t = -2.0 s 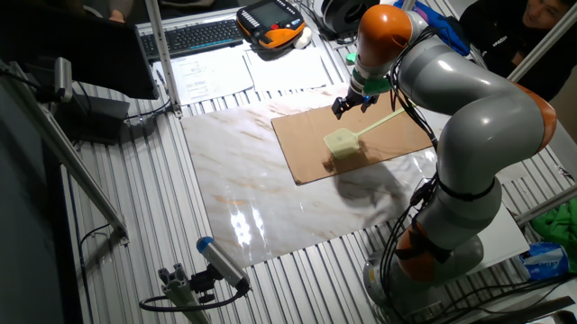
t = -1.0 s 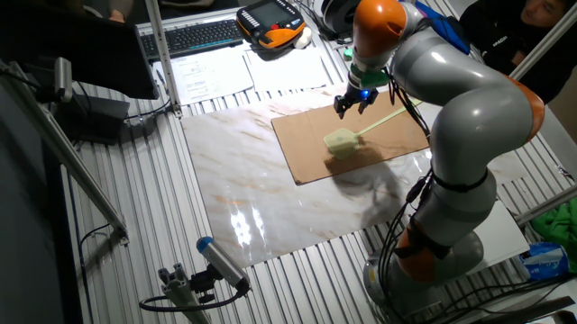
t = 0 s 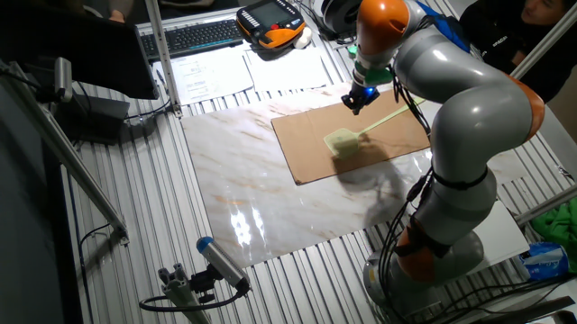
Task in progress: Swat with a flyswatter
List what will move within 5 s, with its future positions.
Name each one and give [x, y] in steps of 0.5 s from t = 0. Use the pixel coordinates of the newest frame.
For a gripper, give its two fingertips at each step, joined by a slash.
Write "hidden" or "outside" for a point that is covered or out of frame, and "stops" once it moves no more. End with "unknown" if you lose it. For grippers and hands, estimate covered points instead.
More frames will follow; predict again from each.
gripper: [354, 114]/[354, 114] [359, 113]/[359, 113] [366, 112]/[366, 112] [363, 111]/[363, 111] [362, 111]/[362, 111] [362, 111]/[362, 111] [362, 111]/[362, 111] [366, 110]/[366, 110] [367, 109]/[369, 109] [371, 111]/[373, 112] [373, 111]/[380, 113]

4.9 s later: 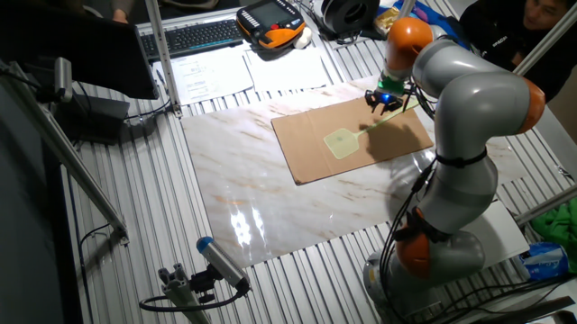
gripper: [372, 111]/[378, 113] [376, 112]/[383, 115] [383, 113]/[389, 117] [385, 112]/[392, 116] [381, 111]/[391, 118] [379, 112]/[389, 120] [380, 115]/[389, 123] [379, 116]/[388, 124] [380, 118]/[387, 124] [382, 120]/[384, 122] [383, 113]/[385, 115]

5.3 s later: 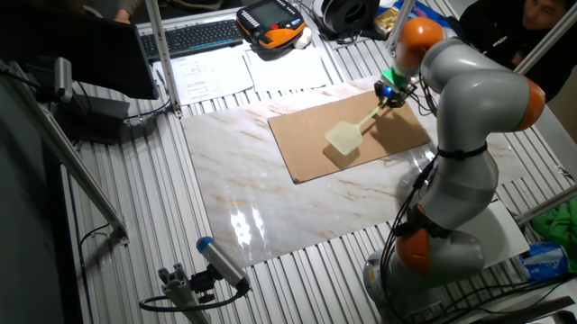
pale green flyswatter: [362, 122] [358, 116] [355, 117] [354, 119] [353, 122] [353, 125] [353, 125] [351, 123] [350, 120] [348, 126] [343, 137]
gripper: [380, 107]/[382, 108] [378, 99]/[380, 101] [377, 97]/[379, 100] [375, 99]/[377, 101] [375, 100]/[377, 102] [373, 102]/[376, 104] [373, 104]/[375, 106] [374, 102]/[376, 104] [370, 103]/[372, 105] [366, 105]/[368, 107] [362, 105]/[366, 110]

